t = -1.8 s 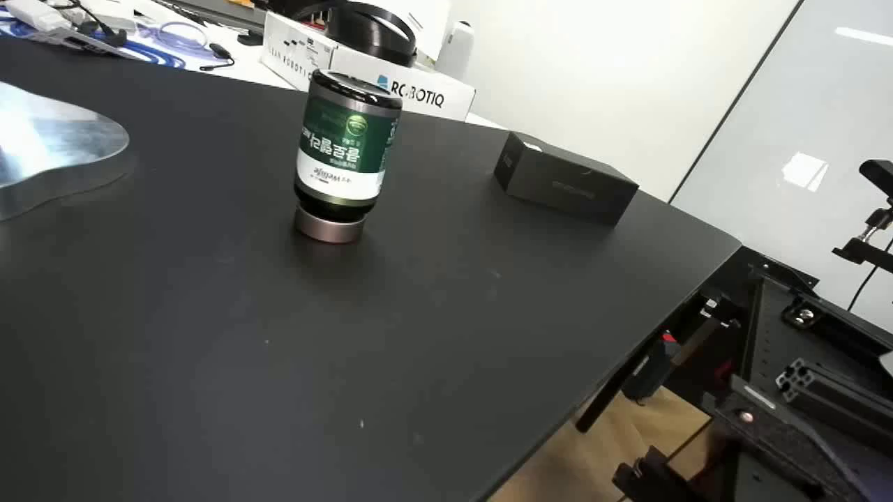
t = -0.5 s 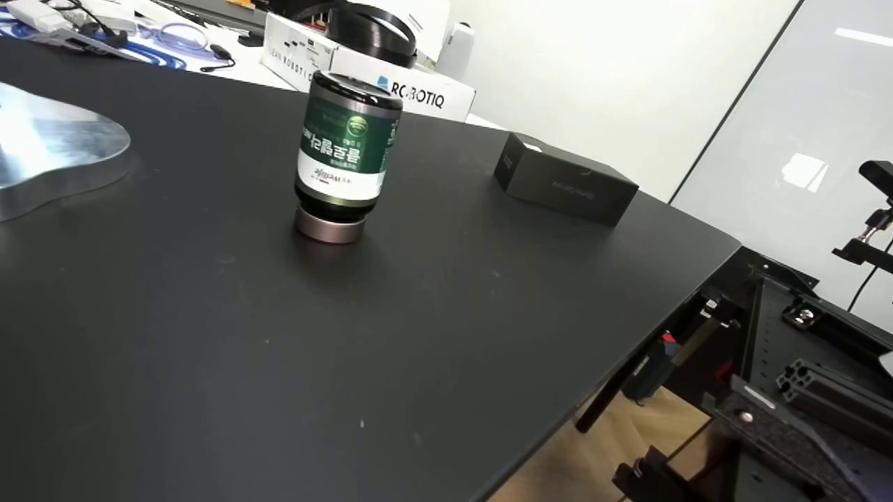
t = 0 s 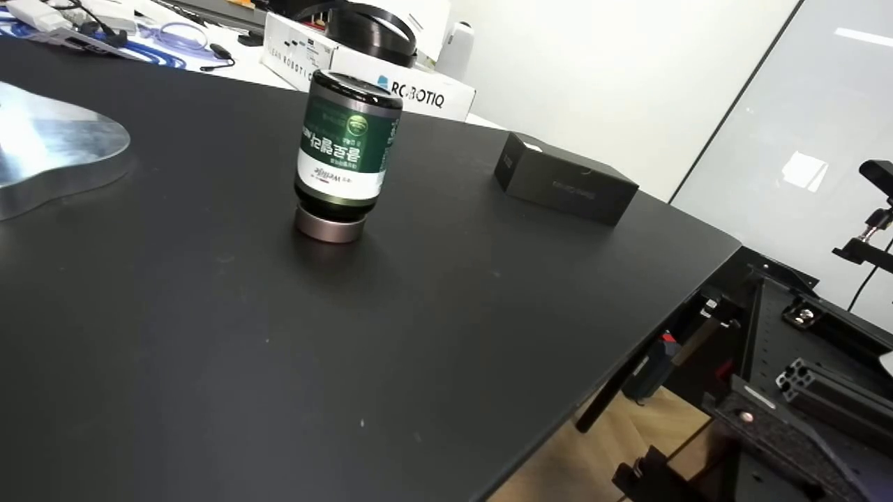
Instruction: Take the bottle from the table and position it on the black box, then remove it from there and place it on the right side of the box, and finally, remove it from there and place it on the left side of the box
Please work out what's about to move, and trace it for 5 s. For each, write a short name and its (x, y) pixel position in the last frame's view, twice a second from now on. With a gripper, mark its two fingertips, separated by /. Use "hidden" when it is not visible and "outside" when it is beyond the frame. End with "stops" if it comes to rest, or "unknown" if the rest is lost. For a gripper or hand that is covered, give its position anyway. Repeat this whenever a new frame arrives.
gripper: outside (574, 57)/(629, 72) (483, 66)/(520, 90) (410, 36)/(399, 44) (401, 28)/(378, 37) (403, 29)/(382, 42) (404, 34)/(386, 49) (406, 40)/(387, 55) stops

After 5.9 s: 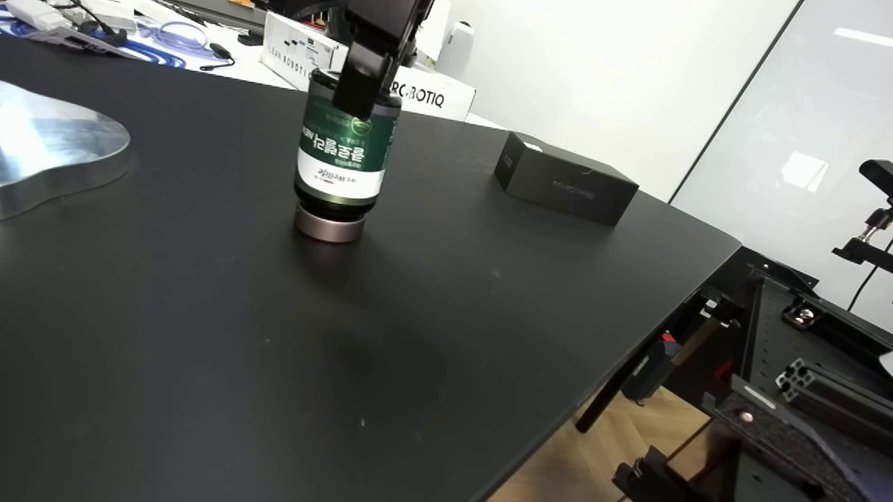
green bottle with copper cap: (343, 153) (337, 152) (326, 125) (328, 57) (372, 2) (435, 20) (484, 42) (521, 63) (556, 80) (565, 91) (571, 101)
gripper: (374, 81)/(351, 105) (350, 95)/(332, 118) (343, 89)/(324, 112) outside outside outside (496, 6)/(497, 5) (525, 34)/(529, 35) (558, 54)/(566, 55) (576, 70)/(588, 72) (577, 82)/(591, 86)

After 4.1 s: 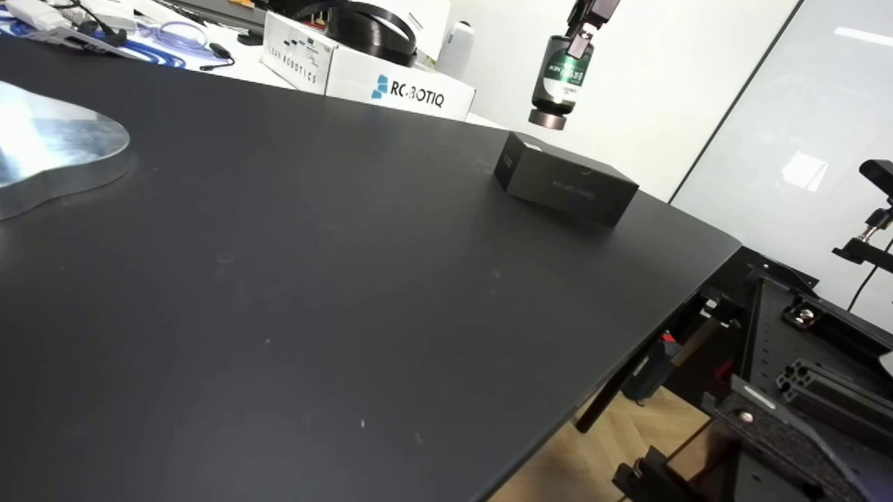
green bottle with copper cap: (561, 82) (566, 92) (571, 102) (576, 112) (576, 112) (576, 112) (576, 112) (576, 112) (577, 108) (579, 102) (580, 96)
gripper: (562, 57)/(571, 57) (576, 72)/(588, 74) (577, 83)/(591, 87) (582, 66)/(602, 71) (597, 49)/(623, 51) (597, 49)/(624, 52) (595, 53)/(622, 58) (593, 70)/(621, 77) (585, 88)/(613, 97) (573, 94)/(590, 103) (582, 82)/(596, 90)

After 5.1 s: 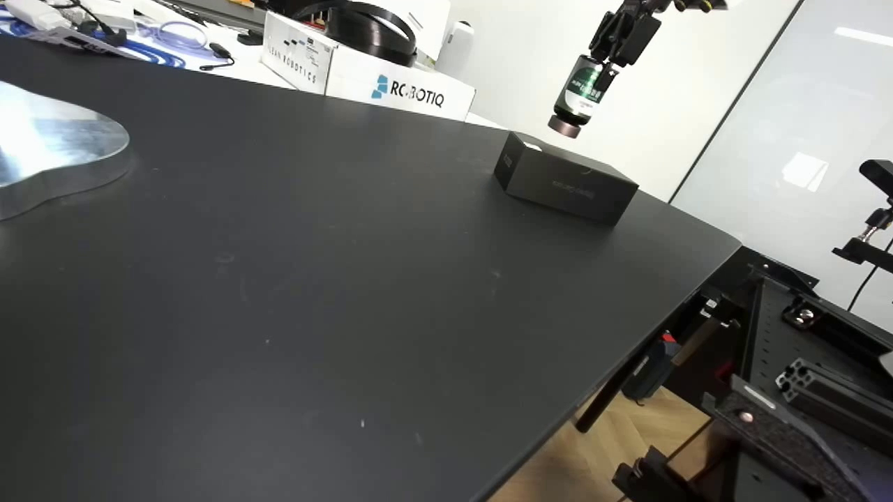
green bottle with copper cap: (580, 95) (578, 119) (574, 140) (567, 152) (567, 152) (567, 152) (567, 152) (567, 152) (567, 152) (567, 146) (575, 93)
gripper: (585, 82)/(598, 90) (590, 99)/(599, 105) (580, 134)/(587, 140) (574, 133)/(582, 142) (588, 86)/(598, 92) (613, 42)/(625, 46) (603, 79)/(613, 84) (585, 119)/(594, 127) (577, 128)/(585, 137) (574, 130)/(580, 137) (582, 74)/(588, 82)

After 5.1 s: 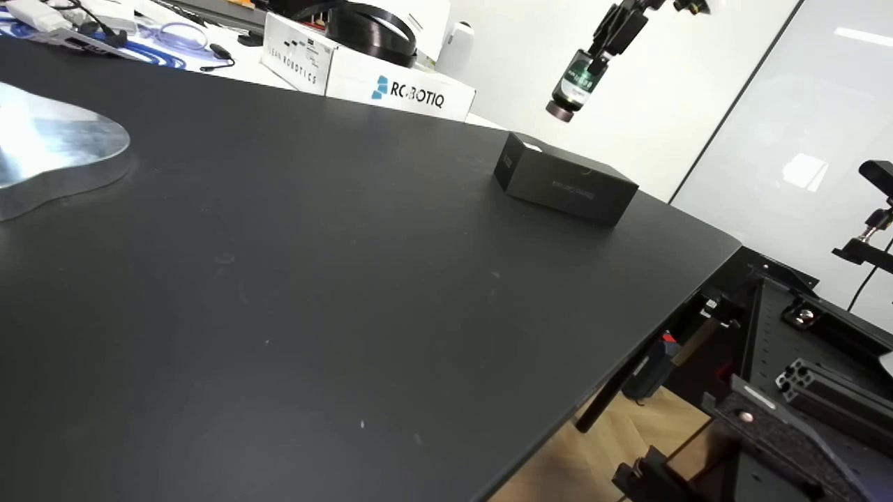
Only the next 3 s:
green bottle with copper cap: (576, 85) (596, 102) (616, 120) (629, 141) (614, 174) (604, 197) (604, 197)
gripper: (585, 65)/(592, 73) (602, 27)/(618, 35) (616, 49)/(647, 58) (626, 114)/(665, 126) (604, 158)/(637, 175) (598, 161)/(635, 180) (609, 98)/(660, 118)

